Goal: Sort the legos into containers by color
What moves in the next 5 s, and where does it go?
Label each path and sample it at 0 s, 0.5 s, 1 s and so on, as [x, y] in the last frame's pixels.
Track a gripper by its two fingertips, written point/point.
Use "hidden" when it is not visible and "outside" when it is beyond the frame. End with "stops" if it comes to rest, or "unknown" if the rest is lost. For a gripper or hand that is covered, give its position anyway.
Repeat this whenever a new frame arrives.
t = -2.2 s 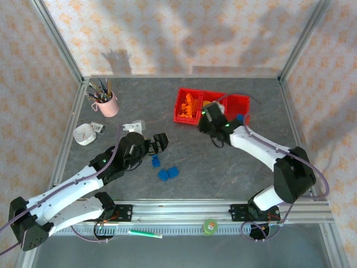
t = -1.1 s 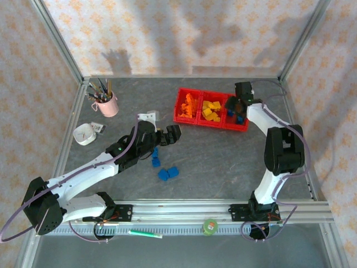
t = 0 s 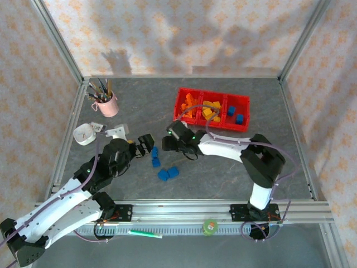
blue lego brick: [155, 152] [155, 152] hidden hidden hidden hidden [233, 115] [233, 119] stops
robot's left gripper: [132, 141]/[150, 136] [121, 144]/[139, 136] [121, 145]/[138, 138] [123, 146]/[141, 139] [137, 141]/[155, 136] [159, 136]/[177, 133] [164, 132]/[181, 130] [159, 129]/[176, 126] [137, 139]/[155, 134] [123, 146]/[140, 138] [120, 148]/[136, 140]
robot's right gripper: [166, 144]/[181, 144] [148, 148]/[163, 146] [150, 151]/[158, 149] [154, 150]/[159, 149] [187, 127]/[191, 128] [234, 106]/[238, 109] [233, 105]/[240, 109] [219, 104]/[230, 109] [178, 132]/[193, 133] [152, 160]/[167, 156] [150, 162]/[161, 158]

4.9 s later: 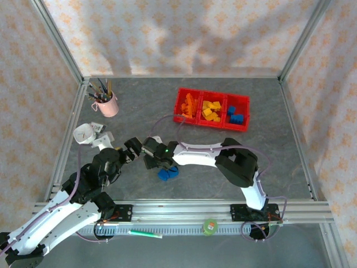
robot's left gripper: [120, 148]/[137, 139] [120, 148]/[137, 140] [125, 145]/[142, 138] [142, 136]/[160, 131] [150, 130]/[168, 125] [152, 129]/[170, 124] [145, 129]/[162, 124] [132, 143]/[150, 137] [130, 146]/[147, 140] stops
robot's right gripper: [150, 162]/[161, 158] [154, 161]/[160, 159] [163, 151]/[168, 150] [206, 112]/[211, 113] [230, 103]/[235, 105] [233, 103]/[242, 108] [203, 114]/[217, 117] [177, 152]/[193, 152] [168, 169]/[184, 168] [168, 167]/[183, 167] [173, 166]/[184, 166]

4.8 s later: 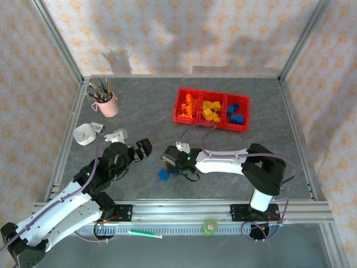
blue lego brick: [175, 171] [177, 171] hidden hidden hidden [239, 111] stops
robot's left gripper: [130, 147]/[148, 141] [130, 146]/[148, 141] [137, 145]/[154, 139] [151, 137]/[167, 132] [153, 134]/[169, 129] [152, 132]/[168, 127] [137, 136]/[154, 131] [127, 146]/[143, 139] [121, 149]/[136, 141] [122, 150]/[138, 141] [132, 143]/[149, 137]
robot's right gripper: [172, 166]/[185, 166] [175, 166]/[182, 166] [188, 150]/[193, 150] [223, 112]/[229, 114] [235, 100]/[241, 104] [226, 101]/[237, 106] [190, 134]/[205, 135] [162, 167]/[179, 163] [156, 175]/[169, 169] [162, 173]/[168, 170] [182, 147]/[188, 147]

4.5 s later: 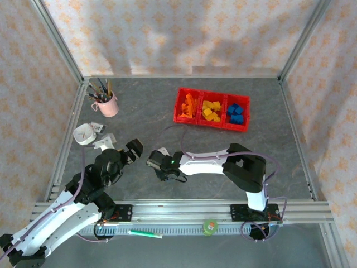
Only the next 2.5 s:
robot's left gripper: [122, 150]/[138, 141] [132, 143]/[150, 136] [149, 135]/[166, 130] [146, 130]/[164, 125] [95, 126]/[114, 115] [96, 132]/[115, 126]
robot's right gripper: [162, 173]/[168, 170] [182, 146]/[188, 146] [226, 111]/[232, 113] [232, 95]/[243, 101] [254, 114]/[272, 126] [246, 123]/[264, 130]

